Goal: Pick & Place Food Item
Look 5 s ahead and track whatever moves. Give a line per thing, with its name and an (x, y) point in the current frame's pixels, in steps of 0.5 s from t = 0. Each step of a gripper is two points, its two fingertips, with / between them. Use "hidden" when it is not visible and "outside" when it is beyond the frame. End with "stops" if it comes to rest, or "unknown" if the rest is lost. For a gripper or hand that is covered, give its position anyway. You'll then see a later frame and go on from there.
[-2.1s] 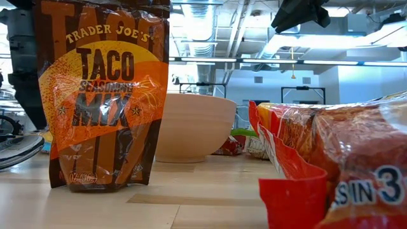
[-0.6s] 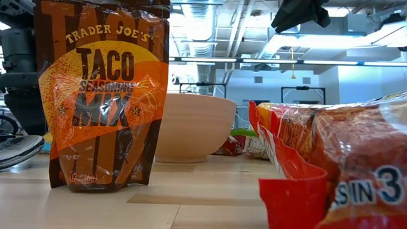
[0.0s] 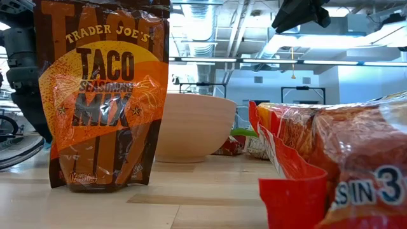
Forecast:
light blue snack bag: (66, 141) (70, 136) hidden hidden hidden (159, 35) (182, 35) (198, 34) (204, 30) stops
robot's left gripper: (54, 135)/(53, 133) (63, 130)/(63, 130) (87, 103)/(87, 103) (127, 22)/(127, 22) outside outside outside outside outside outside outside
robot's right gripper: (273, 28)/(276, 32) (273, 28)/(276, 32) (273, 27)/(276, 31) (272, 27)/(276, 31) (268, 22)/(271, 26) (269, 23)/(272, 28) (266, 21)/(269, 24) (260, 6)/(261, 11) outside/(244, 11) outside/(238, 8) outside/(238, 7)

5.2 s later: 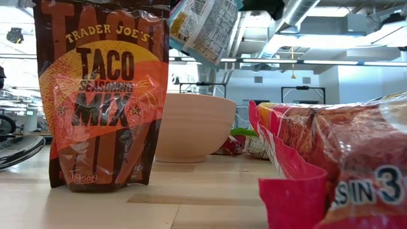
light blue snack bag: (204, 27) (204, 27) (204, 27) (204, 27) (205, 27) (210, 29) (238, 30) (260, 44) (280, 60) (298, 78) (300, 82)
robot's right gripper: outside/(236, 10) (226, 1)/(228, 19) (229, 1)/(230, 13) (229, 4)/(229, 11) (229, 7)/(229, 7) (231, 9)/(231, 9) (250, 5)/(250, 5) (269, 16)/(269, 16) (280, 40)/(280, 40) (298, 59)/(298, 59) (301, 62)/(301, 62)

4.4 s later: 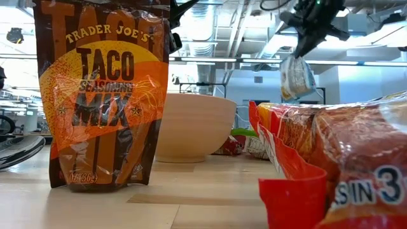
light blue snack bag: (297, 78) (300, 81) (300, 89) (297, 101) (297, 110) (301, 116) (304, 120) stops
robot's right gripper: (297, 57)/(297, 57) (301, 62)/(301, 62) (297, 72)/(297, 72) (295, 83)/(295, 83) (298, 94)/(298, 94) (302, 100)/(302, 100) (309, 102)/(309, 102) (307, 103)/(314, 101) (307, 104)/(319, 99) (304, 92)/(313, 88) (295, 69)/(302, 68)

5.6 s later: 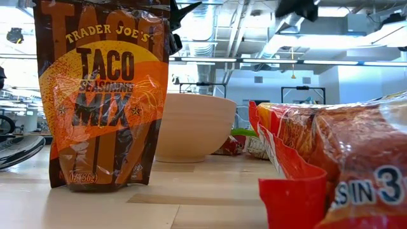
robot's left gripper: outside outside outside outside outside outside (154, 64)/(154, 64) (109, 94)/(110, 94) (113, 98)/(113, 98) (119, 113)/(119, 113) (123, 126)/(123, 126)
robot's right gripper: (275, 14)/(276, 16) outside outside outside outside outside outside outside outside stops

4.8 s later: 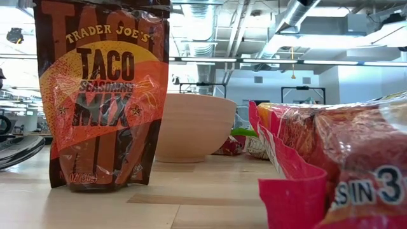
robot's left gripper: (121, 122)/(121, 122) (122, 131)/(122, 131) (124, 129)/(124, 129) (123, 130)/(123, 130) (124, 127)/(124, 127) (123, 127)/(123, 127) (118, 136)/(118, 136) (121, 136)/(121, 136) (128, 136)/(128, 136) (141, 121)/(141, 121) (143, 113)/(143, 113)

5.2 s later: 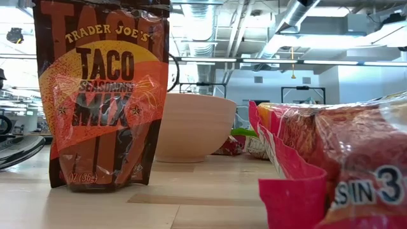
robot's left gripper: (141, 119)/(141, 119) (137, 127)/(137, 127) (133, 128)/(134, 128) (131, 128)/(136, 128) (132, 129)/(136, 129) (132, 132)/(136, 132) (134, 129)/(138, 129) (134, 129)/(139, 129) (132, 135)/(137, 135) (132, 135)/(137, 135) (130, 142)/(135, 142)

